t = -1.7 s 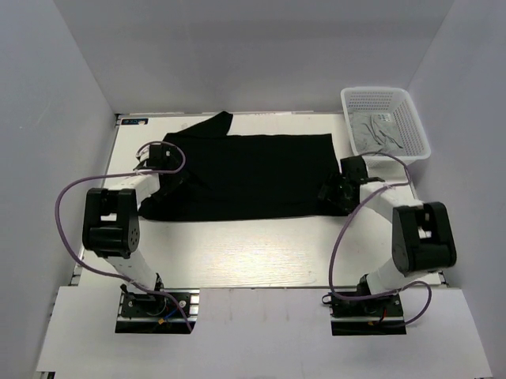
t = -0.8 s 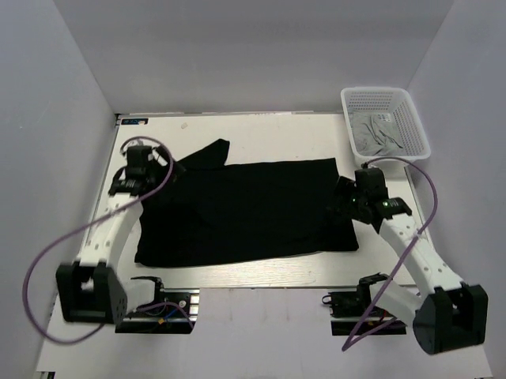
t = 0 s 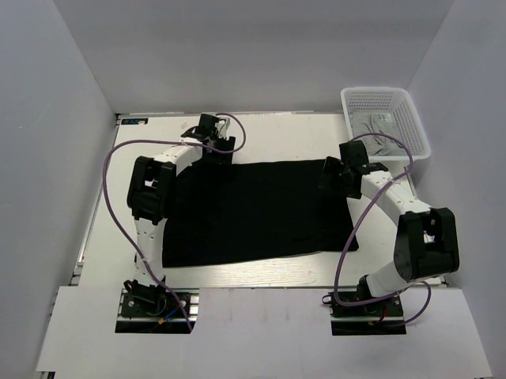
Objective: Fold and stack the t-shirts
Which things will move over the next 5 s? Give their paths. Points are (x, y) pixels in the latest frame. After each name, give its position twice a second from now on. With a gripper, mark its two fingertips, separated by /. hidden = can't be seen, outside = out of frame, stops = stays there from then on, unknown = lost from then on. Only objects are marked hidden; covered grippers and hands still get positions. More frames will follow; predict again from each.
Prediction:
robot's left gripper: (210, 159)/(230, 163) (211, 157)/(222, 159) (207, 155)/(219, 157) (203, 150)/(214, 152) (203, 148)/(212, 149) (209, 141)/(221, 142) (212, 144)/(212, 144) (209, 141)/(209, 141) (208, 137)/(208, 137) (203, 140)/(203, 140) (191, 146)/(191, 146)
robot's right gripper: (322, 187)/(345, 194) (322, 187)/(345, 194) (322, 187)/(345, 193) (320, 188)/(342, 194) (319, 186)/(341, 193) (318, 186)/(340, 193) (316, 179)/(338, 186) (315, 150)/(336, 157) (319, 159)/(330, 163) (326, 163)/(326, 163) (331, 160)/(331, 160)

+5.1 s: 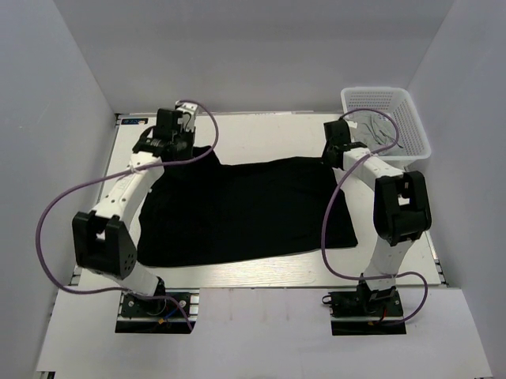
black t-shirt: (241, 210) (243, 218) (244, 223) (242, 227) stops
robot's left gripper: (189, 153)/(189, 153) (178, 188)/(178, 188) (169, 206)/(169, 206) (172, 228)/(172, 228) (159, 234)/(186, 221) (161, 206)/(178, 195) (161, 200)/(163, 199) (155, 197)/(168, 187) (167, 201)/(170, 199) (156, 200)/(157, 199) (131, 228)/(144, 208)
robot's right gripper: (331, 161)/(331, 161) (333, 164)/(333, 164) (332, 168)/(332, 168) (337, 195)/(337, 195) (337, 197)/(360, 207) (313, 200)/(335, 205) (309, 203)/(331, 208) stops

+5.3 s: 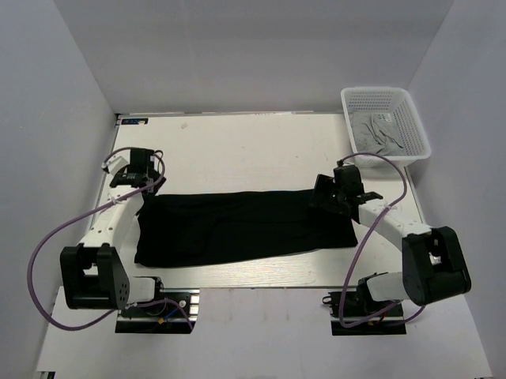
black t-shirt: (242, 227) (242, 227) (242, 224) (244, 197) (241, 193) stops
robot's left gripper: (137, 206)/(155, 185) (180, 211)/(199, 195) (173, 214)/(193, 198) (193, 148)/(209, 134) (241, 121)/(250, 108) (240, 119)/(250, 106) (219, 73)/(237, 60) (206, 207)/(225, 196) (203, 269)/(223, 257) (210, 276)/(222, 270) (217, 274)/(217, 274)
robot's right gripper: (311, 200)/(333, 206) (309, 200)/(331, 206) (306, 197)/(327, 202) (290, 221)/(310, 223) (247, 277)/(263, 265) (238, 288)/(250, 269) (233, 275)/(248, 256) (267, 258)/(288, 248) (272, 267)/(294, 260) (265, 260)/(283, 257) (271, 264)/(274, 264)

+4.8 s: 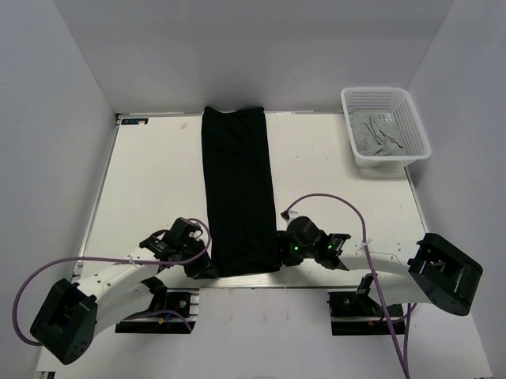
black t-shirt: (240, 192) (240, 187) (238, 172) (238, 163) (238, 160) (238, 159) (238, 159) (238, 159) (238, 160) (239, 167) (248, 192)
robot's left gripper: (214, 276)/(218, 274) (217, 267)/(217, 267) (221, 214)/(221, 214) (216, 169)/(216, 169) (212, 160)/(212, 160) (197, 151)/(217, 139) (195, 180)/(216, 168) (201, 208)/(220, 199) (213, 207)/(213, 206) (207, 208)/(207, 208) (207, 227)/(207, 227)
robot's right gripper: (266, 262)/(275, 261) (274, 264)/(274, 264) (264, 211)/(264, 211) (260, 168)/(260, 168) (255, 156)/(255, 156) (250, 141)/(267, 141) (266, 173)/(284, 171) (267, 196)/(283, 196) (270, 197)/(273, 197) (273, 205)/(273, 205) (283, 236)/(283, 236)

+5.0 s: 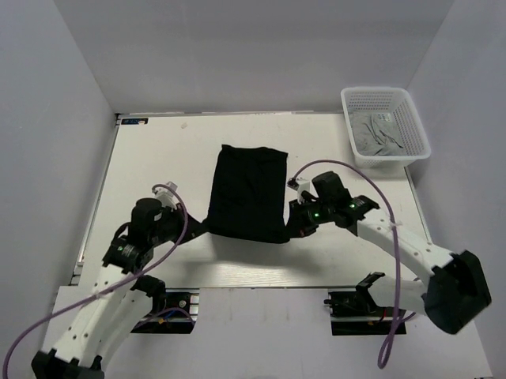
black t-shirt: (248, 194) (246, 191) (245, 184) (247, 178) (248, 174) (248, 174) (249, 173) (251, 170) (251, 170) (248, 169) (215, 164)
robot's left gripper: (207, 227)/(207, 227) (206, 200)/(206, 200) (205, 164)/(205, 164) (213, 148)/(213, 148) (208, 146)/(228, 136) (221, 146)/(241, 139) (228, 149)/(246, 144) (218, 140)/(238, 136) (210, 158)/(231, 154) (224, 171)/(224, 171) (184, 165)/(184, 165)
robot's right gripper: (283, 236)/(283, 236) (283, 210)/(283, 210) (281, 171)/(281, 171) (282, 158)/(282, 158) (271, 141)/(289, 145) (265, 143)/(281, 145) (262, 145)/(275, 151) (270, 140)/(284, 142) (291, 173)/(310, 172) (322, 168)/(347, 172) (324, 177)/(348, 182)

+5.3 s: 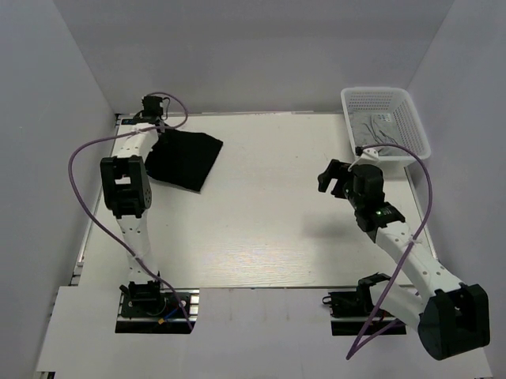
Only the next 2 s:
black t-shirt: (182, 159) (159, 148) (151, 145) stops
robot's left gripper: (152, 144)/(152, 144) (128, 143)/(128, 143) (107, 148)/(125, 141) (87, 121)/(111, 106) (167, 195)/(188, 183)
robot's right gripper: (321, 176)/(344, 180) (316, 173)/(339, 177) (313, 169)/(335, 174) (303, 171)/(324, 173) (306, 200)/(325, 201)

